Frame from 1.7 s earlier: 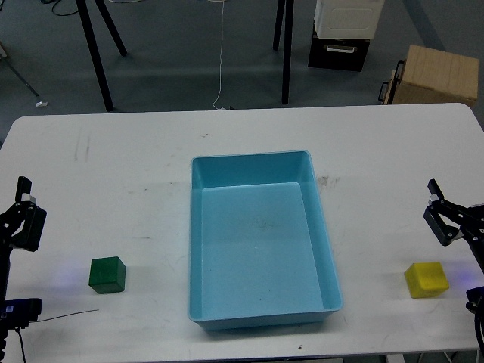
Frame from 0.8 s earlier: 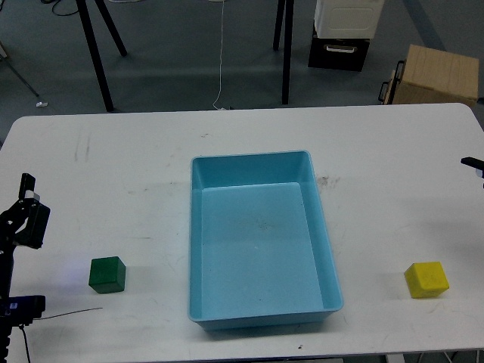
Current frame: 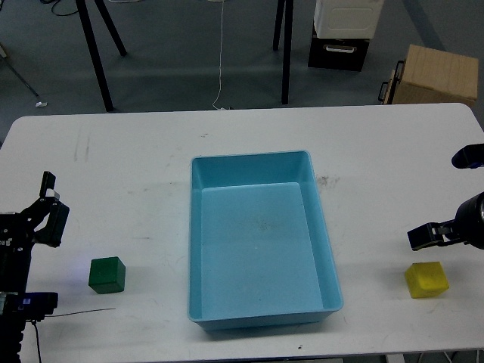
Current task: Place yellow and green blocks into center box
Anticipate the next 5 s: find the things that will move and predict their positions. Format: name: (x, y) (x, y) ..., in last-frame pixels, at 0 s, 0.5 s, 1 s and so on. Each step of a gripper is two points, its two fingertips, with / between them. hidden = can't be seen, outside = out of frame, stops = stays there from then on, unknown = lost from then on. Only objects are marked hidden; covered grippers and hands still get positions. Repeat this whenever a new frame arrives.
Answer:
yellow block: (427, 280) (427, 280) (406, 265) (353, 227) (300, 194) (283, 216) (279, 230) stops
robot's left gripper: outside/(51, 174) outside/(57, 178) (2, 177)/(61, 178) (6, 175)/(65, 178) (7, 175)/(66, 178) (9, 177)/(67, 179) (8, 175)/(67, 178) (8, 174)/(67, 177) (8, 173)/(67, 176) (7, 162)/(67, 165) outside/(53, 161)
robot's right gripper: (412, 237)/(459, 234) (409, 272)/(455, 266) (407, 285)/(431, 281) (417, 256)/(417, 256) (303, 182)/(303, 182) (255, 236)/(260, 233) (251, 237)/(289, 219) (240, 124)/(283, 133) outside/(334, 15) outside/(477, 19) outside/(478, 157)

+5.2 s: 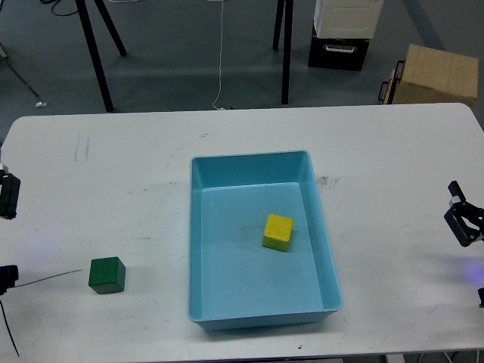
green block: (107, 275) (107, 275) (107, 275) (107, 275) (107, 275) (107, 275) (107, 275) (107, 275) (107, 275) (93, 265) (221, 169)
robot's left gripper: outside/(14, 151) outside outside/(53, 56) (158, 127)/(124, 150) (124, 230)/(79, 225) (113, 257)/(69, 255) (118, 261)/(75, 261) (124, 264)/(81, 264) (115, 273)/(102, 273) (97, 258)/(97, 258) (221, 162)/(220, 162)
robot's right gripper: outside/(458, 181) outside/(449, 191) outside/(445, 183) outside/(435, 186) (482, 181)/(431, 193) (480, 184)/(430, 196) stops

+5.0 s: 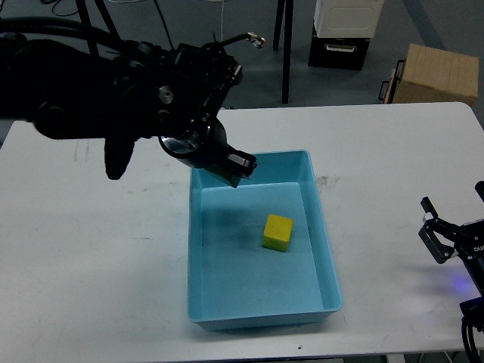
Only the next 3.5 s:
green block: (225, 167) (229, 209) (241, 229) (246, 231) stops
robot's left gripper: (225, 163)/(223, 163) (238, 212)/(233, 210) (252, 227)/(212, 212) (272, 203)/(231, 192) outside/(268, 24) outside outside/(61, 143) outside/(58, 208)
robot's right gripper: (478, 185)/(427, 199) (478, 186)/(428, 200) (479, 188)/(429, 201) (479, 188)/(429, 202) (482, 178)/(432, 191) (482, 165)/(432, 178) (480, 175)/(430, 186) (477, 194)/(427, 204)

